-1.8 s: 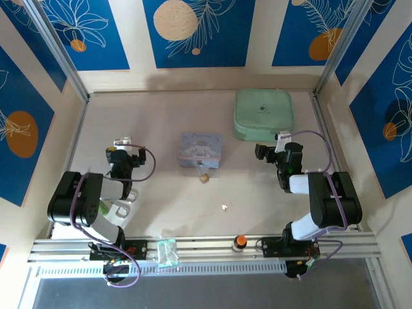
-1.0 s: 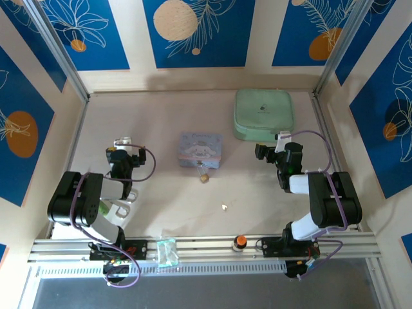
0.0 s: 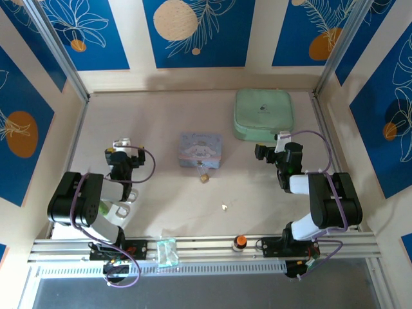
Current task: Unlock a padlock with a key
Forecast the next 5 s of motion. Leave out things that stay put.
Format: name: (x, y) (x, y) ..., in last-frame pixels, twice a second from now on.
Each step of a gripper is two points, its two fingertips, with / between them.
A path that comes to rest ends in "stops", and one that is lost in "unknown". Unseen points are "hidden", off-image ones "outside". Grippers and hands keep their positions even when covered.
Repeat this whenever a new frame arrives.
left gripper: (109, 150)/(142, 149) (107, 140)/(140, 138) (100, 121)/(135, 118) (127, 133)/(155, 127) (162, 158)/(177, 159) (191, 178)/(195, 184) (194, 177)/(198, 184) (194, 177)/(198, 184) (197, 179)/(201, 186) (202, 180)/(208, 188) (205, 178)/(210, 189)
right gripper: (257, 146)/(281, 140) (256, 147)/(279, 143) (253, 151)/(274, 149) (234, 164)/(238, 163) (225, 187)/(229, 184) (219, 207)/(221, 202) (222, 212)/(224, 205) (223, 211)/(225, 206) (223, 206)/(224, 203) (219, 200)/(220, 198) (211, 197)/(212, 194)

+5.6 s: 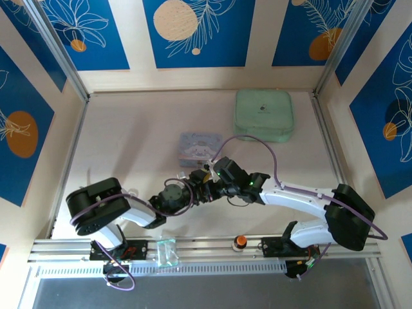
small metal key: hidden hidden hidden (203, 187) (202, 188) (198, 178) (195, 165) (191, 162) (188, 162) stops
left gripper: (207, 174)/(212, 189) (205, 176)/(208, 190) (203, 178)/(204, 190) (200, 183)/(200, 186) (199, 184)/(199, 186) (197, 174)/(197, 176) (195, 158)/(195, 160) (192, 152)/(192, 155) (189, 151)/(189, 154) stops
right gripper: (202, 193)/(202, 191) (202, 192)/(203, 189) (203, 191)/(203, 188) (205, 191)/(205, 187) (205, 193)/(205, 188) (207, 184)/(207, 180) (204, 168)/(204, 165) (195, 167)/(196, 165) (190, 167)/(191, 164) stops

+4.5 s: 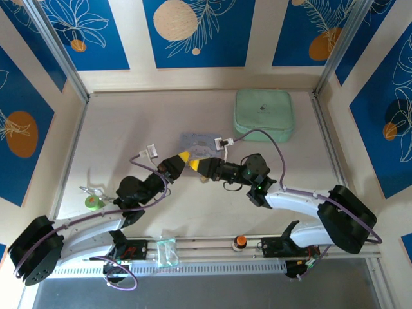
small metal key: (188, 162) (188, 163) (187, 164) (187, 164) (186, 164) (186, 164) (199, 164) (213, 171) (218, 177) (219, 180) (217, 181)
left gripper: (189, 152)/(189, 155) (188, 152)/(188, 156) (188, 152)/(188, 156) (187, 152)/(187, 156) (187, 152)/(187, 156) (187, 151)/(187, 155) (169, 156)/(191, 151) (196, 165)/(203, 174) (202, 168)/(207, 177) (205, 172)/(209, 179) (206, 174)/(209, 179)
right gripper: (190, 165)/(190, 162) (189, 165)/(189, 162) (188, 165)/(188, 163) (188, 165)/(188, 163) (187, 165)/(187, 164) (187, 166)/(187, 164) (200, 166)/(200, 164) (214, 172)/(214, 170) (218, 179)/(218, 177) (220, 182)/(220, 180) (218, 183)/(218, 181)

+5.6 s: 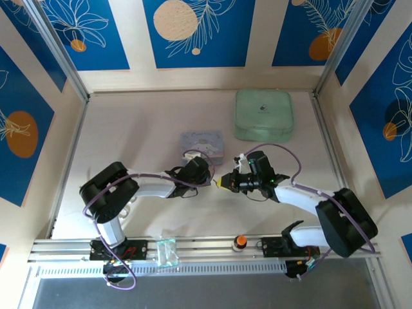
right gripper: (216, 185)/(216, 182) (218, 185)/(218, 182) (213, 188)/(213, 185) (213, 185)/(213, 182) (212, 183)/(212, 181) (210, 182)/(210, 179) (210, 180)/(210, 178) (213, 178)/(213, 176) (216, 178)/(216, 175) stops

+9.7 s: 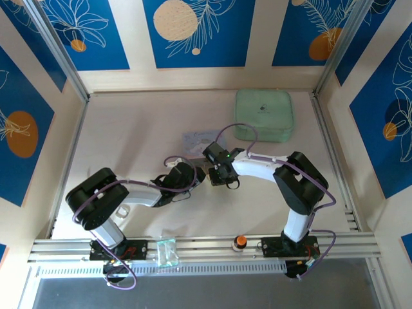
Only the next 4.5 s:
left gripper: (204, 173)/(205, 176) (204, 173)/(205, 176) (204, 173)/(205, 176) (202, 171)/(203, 175) (205, 163)/(203, 178) (206, 161)/(203, 181) (203, 165)/(202, 182) (201, 172)/(200, 179) (199, 164)/(198, 171) (196, 156)/(195, 163)
right gripper: (210, 178)/(210, 174) (211, 179)/(211, 176) (211, 180)/(211, 177) (218, 179)/(218, 175) (215, 175)/(215, 171) (206, 174)/(206, 171) (201, 176)/(201, 173) (202, 176)/(202, 173) (199, 172)/(199, 169) (196, 168)/(197, 165)

